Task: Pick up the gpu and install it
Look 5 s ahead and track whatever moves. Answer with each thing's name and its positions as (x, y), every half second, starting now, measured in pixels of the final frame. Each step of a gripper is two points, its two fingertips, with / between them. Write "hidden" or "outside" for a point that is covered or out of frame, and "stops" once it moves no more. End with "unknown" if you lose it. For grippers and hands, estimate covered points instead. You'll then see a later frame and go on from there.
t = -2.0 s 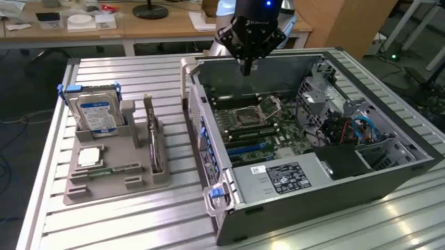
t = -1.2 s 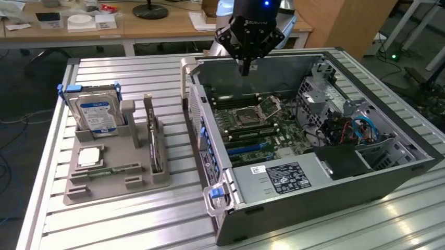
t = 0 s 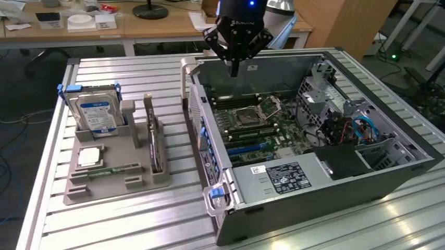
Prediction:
gripper: (232, 74)/(232, 74) (228, 75)/(228, 75) (224, 75)/(224, 75) (220, 75)/(219, 76) (215, 76)/(215, 76) (210, 76)/(210, 76) (205, 77)/(205, 77) (200, 78)/(200, 78) (195, 78)/(194, 78) (190, 79)/(189, 79) (184, 79)/(184, 79)

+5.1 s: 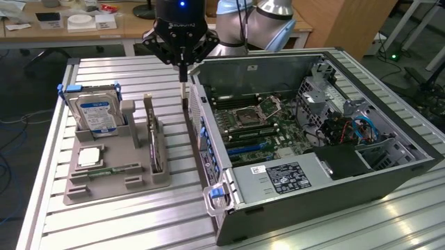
gripper: (183, 79)/(183, 79) (178, 80)/(177, 80) (172, 81)/(172, 81) (166, 81)/(166, 81) (161, 82)/(160, 82) (155, 82)/(155, 82) (149, 83)/(149, 83) (143, 84)/(142, 84) (137, 85)/(136, 85) stops

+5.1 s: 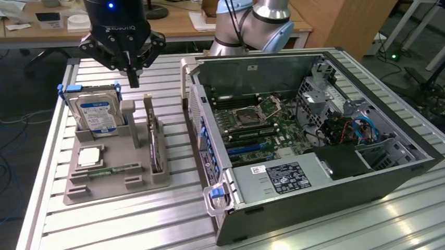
gripper: (135, 85)/(134, 85) (135, 85)/(134, 85) (138, 85)/(131, 86) (145, 84)/(124, 85) (150, 83)/(119, 85) (150, 86)/(119, 89) (151, 90)/(120, 93) (151, 94)/(121, 97) (152, 98)/(122, 101) (153, 101)/(124, 105) (155, 104)/(126, 108)

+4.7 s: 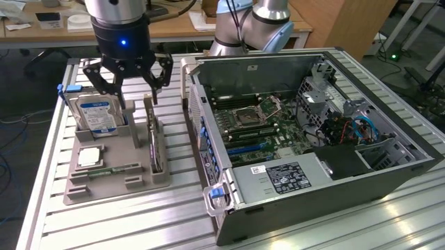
gripper: (154, 102)/(125, 106) (155, 106)/(127, 110) (156, 111)/(128, 115) (157, 115)/(129, 118) (158, 118)/(130, 122) (158, 121)/(131, 125) (159, 124)/(132, 128) (159, 127)/(133, 131) (162, 130)/(136, 133) (164, 134)/(138, 137) (164, 136)/(139, 140)

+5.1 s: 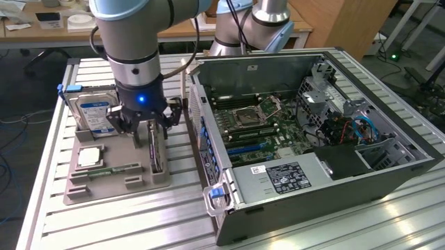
gripper: (164, 137)/(139, 141) (165, 139)/(140, 143) (166, 142)/(141, 146) (166, 144)/(142, 148) (167, 146)/(143, 150) (167, 146)/(143, 150) (165, 147)/(144, 150) (163, 147)/(147, 150) stops

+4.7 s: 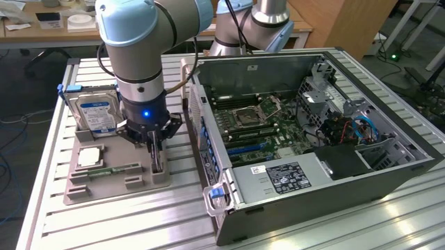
graphics card: (154, 139) (154, 139) (154, 139) (154, 139) (153, 137) (153, 134) (152, 130) (151, 126) (150, 122) (149, 118) (149, 113)
gripper: (160, 148)/(151, 150) (159, 148)/(151, 150) (159, 148)/(151, 150) (159, 148)/(151, 150) (159, 148)/(151, 150) (158, 145)/(150, 146) (158, 140)/(150, 142) (157, 137)/(149, 138) (157, 133)/(148, 134) (156, 129)/(147, 130) (155, 125)/(147, 126)

